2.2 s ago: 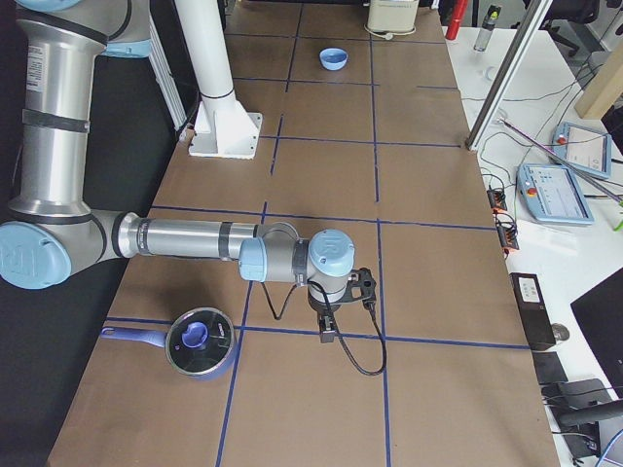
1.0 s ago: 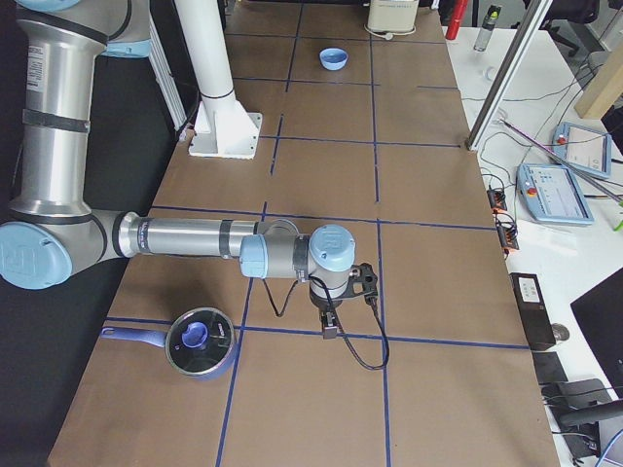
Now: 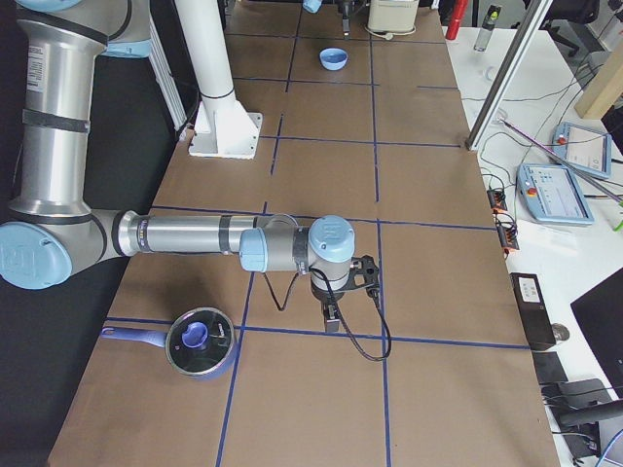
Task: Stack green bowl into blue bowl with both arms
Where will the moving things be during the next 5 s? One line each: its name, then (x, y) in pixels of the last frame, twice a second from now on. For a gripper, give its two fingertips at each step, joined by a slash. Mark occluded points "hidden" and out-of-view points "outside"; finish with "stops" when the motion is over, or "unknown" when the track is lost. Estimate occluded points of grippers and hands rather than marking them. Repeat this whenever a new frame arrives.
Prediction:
blue bowl: (333, 58) (333, 58) (338, 64) (346, 72) (351, 85) (331, 122) (329, 125) (327, 129) stops
robot's left gripper: (345, 33)/(345, 39) (337, 46)/(336, 52) (335, 50)/(335, 52) (340, 53)/(340, 53) (349, 79)/(349, 80) (328, 112)/(328, 113) (324, 121)/(324, 122) (326, 106)/(326, 115) (344, 51)/(339, 62) outside/(355, 7) outside
robot's right gripper: (325, 292)/(329, 325) (324, 293)/(329, 326) (324, 293)/(329, 326) (324, 294)/(328, 327) (324, 293)/(328, 327) (323, 294)/(327, 327) (323, 294)/(327, 328) (326, 290)/(331, 323) (331, 271)/(338, 304) (338, 258)/(344, 290) (344, 241)/(347, 271)

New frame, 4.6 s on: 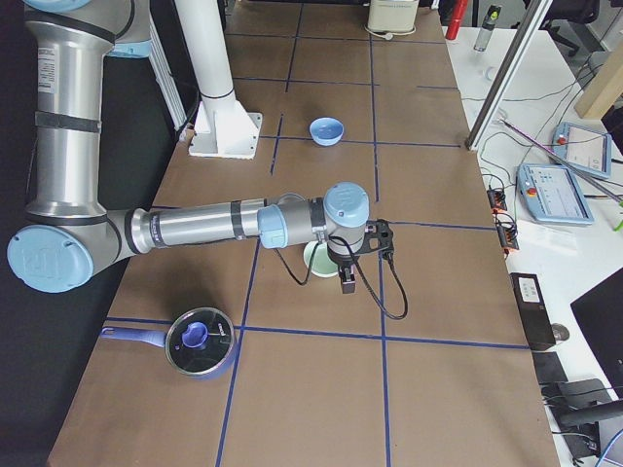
green bowl: (323, 258) (323, 258) (323, 258) (323, 258) (324, 257) (328, 235) (339, 170) (343, 129) (335, 128) (327, 127) (326, 127)
robot's left gripper: outside/(354, 2) outside stops
robot's right gripper: (340, 256)/(345, 288) (344, 240)/(347, 270) (335, 244)/(337, 272) (330, 261)/(332, 286) (328, 270)/(329, 281) (330, 261)/(330, 262) (343, 182)/(343, 183) (332, 129)/(331, 130) (321, 134)/(320, 135) (320, 139)/(319, 140) (323, 136)/(321, 140)

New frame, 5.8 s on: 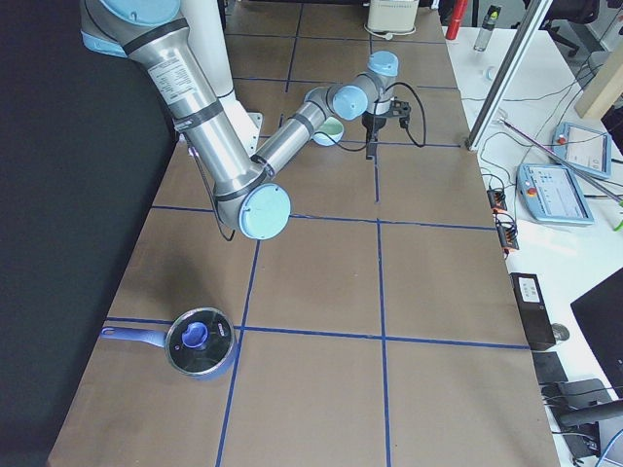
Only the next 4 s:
robot's right gripper: (369, 142)/(369, 161) (371, 216)/(380, 241) (320, 293)/(328, 326) (299, 310)/(303, 345) stops

